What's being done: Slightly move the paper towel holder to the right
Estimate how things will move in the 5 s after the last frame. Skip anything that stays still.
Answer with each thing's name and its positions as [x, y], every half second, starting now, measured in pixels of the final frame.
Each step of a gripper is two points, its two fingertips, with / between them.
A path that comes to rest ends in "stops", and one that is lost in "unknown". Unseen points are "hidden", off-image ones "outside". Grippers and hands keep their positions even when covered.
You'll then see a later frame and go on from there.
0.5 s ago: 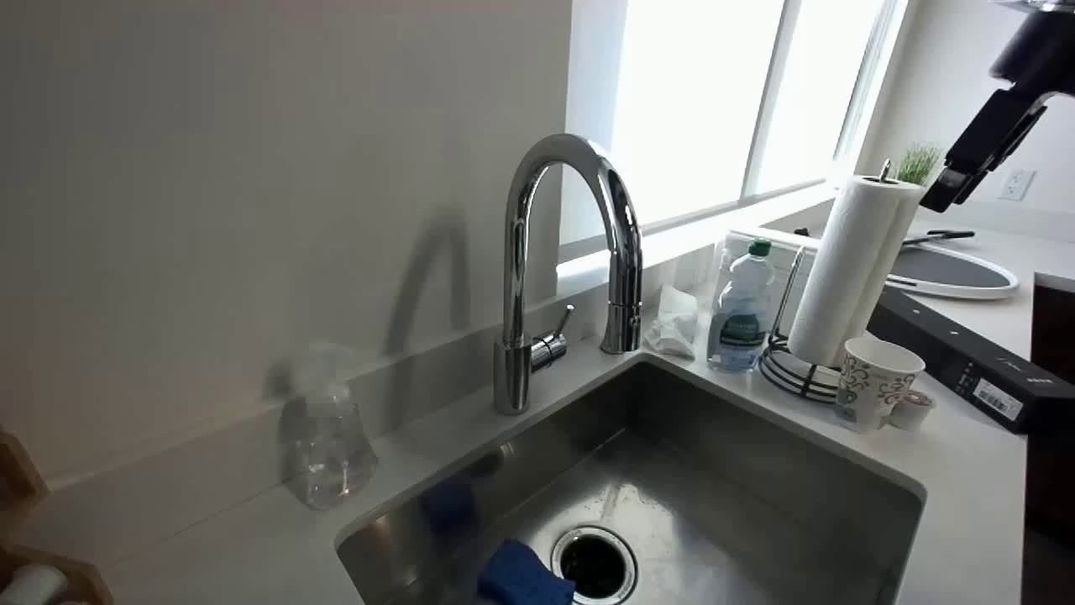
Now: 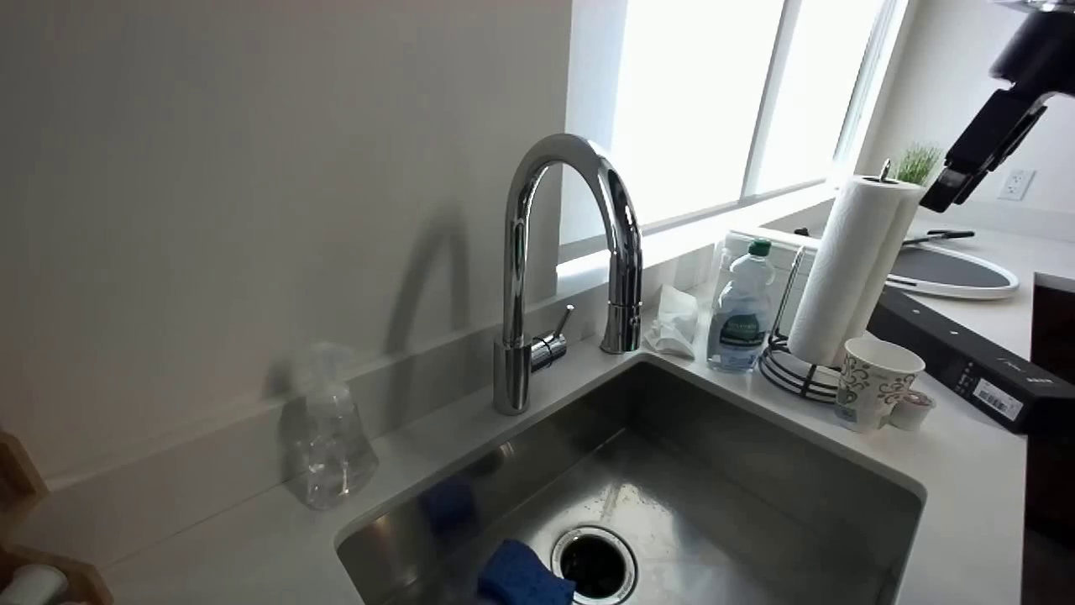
gripper: [949, 202]/[932, 211] [965, 145]/[917, 144] [989, 93]/[917, 86] [973, 111]/[900, 100] [977, 130]/[899, 117] [945, 153]/[871, 140] [922, 164]/[859, 154] [914, 166]/[861, 159] [906, 174]/[868, 169] [888, 174]/[882, 173] [885, 173]/[879, 172]

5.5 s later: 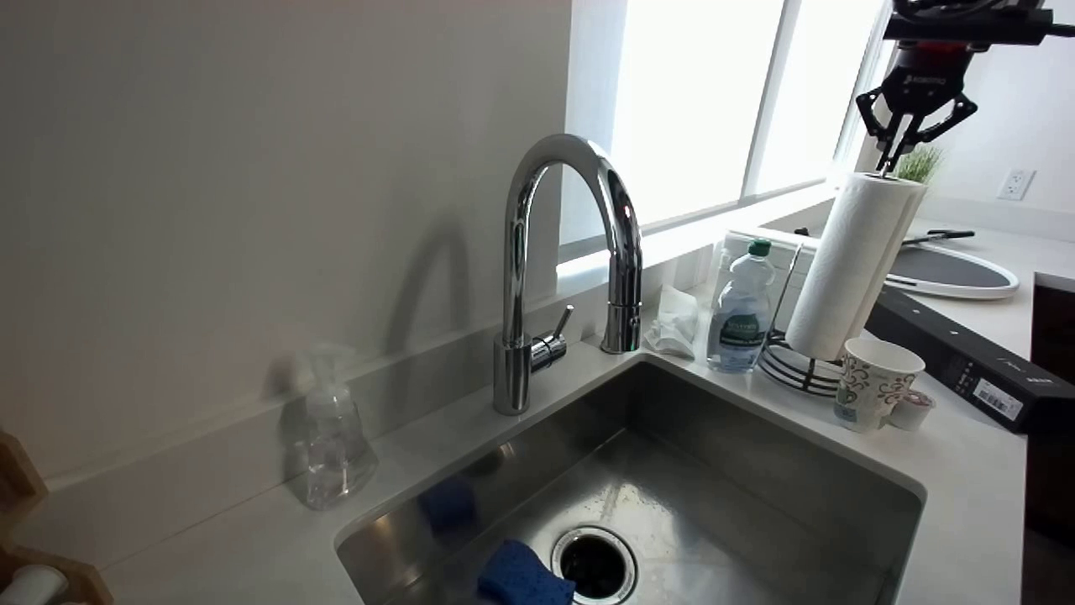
wire paper towel holder with white roll: [845, 277] [849, 274] [855, 267] [860, 262] [862, 257] [856, 250] [853, 251] [848, 259] stops
gripper: [890, 171]/[884, 170] [897, 167]/[891, 167] [907, 161]/[901, 161] [909, 159]/[903, 159] [902, 155]/[896, 154] [891, 153]/[886, 153] [885, 155]/[880, 154] [885, 163]/[879, 162] [890, 162]/[880, 161] [910, 141]/[863, 136] [969, 130]/[885, 135]

